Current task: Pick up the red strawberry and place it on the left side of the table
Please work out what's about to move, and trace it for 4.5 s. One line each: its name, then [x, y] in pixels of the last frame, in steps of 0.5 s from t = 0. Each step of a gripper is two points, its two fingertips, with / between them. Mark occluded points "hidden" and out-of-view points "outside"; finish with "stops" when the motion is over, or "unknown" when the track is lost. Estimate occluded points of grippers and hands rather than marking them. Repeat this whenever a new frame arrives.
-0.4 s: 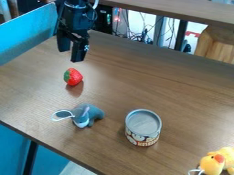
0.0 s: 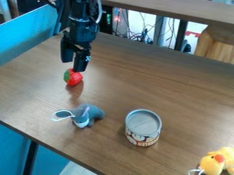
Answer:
red strawberry: [73, 77] [73, 78] [72, 78] [73, 65] [45, 49] [19, 71] [8, 82] [3, 87] [7, 87] [6, 87]
black robot gripper: [67, 61]/[79, 71] [67, 69]/[80, 78] [68, 77]/[80, 85] [70, 68]/[84, 74] [40, 51]/[57, 57] [13, 72]/[30, 79] [4, 81]/[19, 88] [0, 86]/[14, 93] [4, 65]/[28, 69] [45, 55]/[65, 61]

